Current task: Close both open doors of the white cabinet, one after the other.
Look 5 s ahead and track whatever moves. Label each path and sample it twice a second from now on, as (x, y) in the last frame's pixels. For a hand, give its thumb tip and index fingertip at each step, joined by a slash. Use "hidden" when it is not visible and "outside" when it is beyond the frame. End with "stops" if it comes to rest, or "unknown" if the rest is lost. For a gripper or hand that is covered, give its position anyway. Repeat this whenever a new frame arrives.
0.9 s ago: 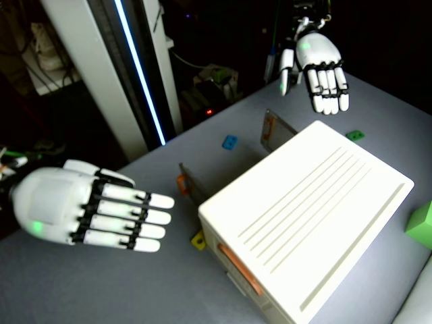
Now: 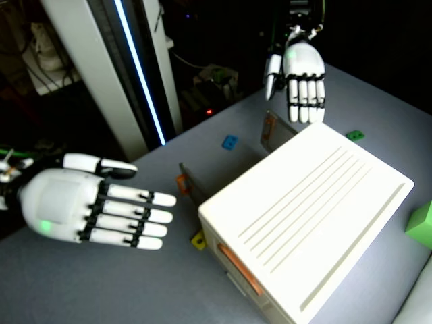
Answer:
translucent cabinet door with orange handle: (279, 136) (279, 136) (275, 140) (272, 145) (270, 149) hidden hidden hidden hidden hidden hidden
translucent cabinet door with orange handle: (193, 190) (193, 190) (193, 190) (193, 190) (193, 190) (193, 190) (193, 190) (193, 190) (193, 190) (206, 185) (215, 184)
left robot hand: (137, 170)/(175, 200) (138, 169)/(176, 202) (138, 170)/(177, 203) (138, 171)/(177, 204) (138, 172)/(177, 204) (138, 171)/(177, 204) (138, 169)/(176, 204) (142, 163)/(181, 195) (148, 155)/(190, 180) (160, 151)/(204, 171) (168, 148)/(213, 166)
right robot hand: (268, 99)/(294, 122) (260, 101)/(286, 123) (254, 104)/(277, 126) (250, 106)/(271, 130) (245, 109)/(265, 134) (241, 111)/(261, 138) (239, 114)/(257, 142) (248, 110)/(271, 135) (267, 101)/(296, 122) (277, 95)/(315, 111) (274, 93)/(312, 110)

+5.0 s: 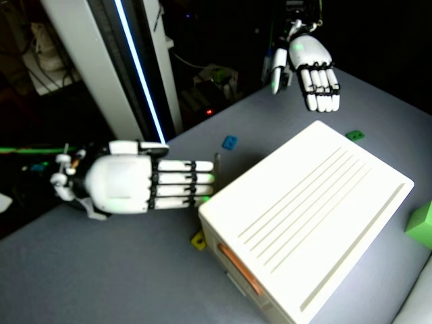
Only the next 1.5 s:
left robot hand: (168, 148)/(213, 166) (181, 147)/(227, 164) (170, 144)/(216, 163) (141, 145)/(183, 175)
right robot hand: (274, 93)/(312, 110) (274, 93)/(313, 110) (276, 91)/(315, 107) (289, 86)/(337, 90)

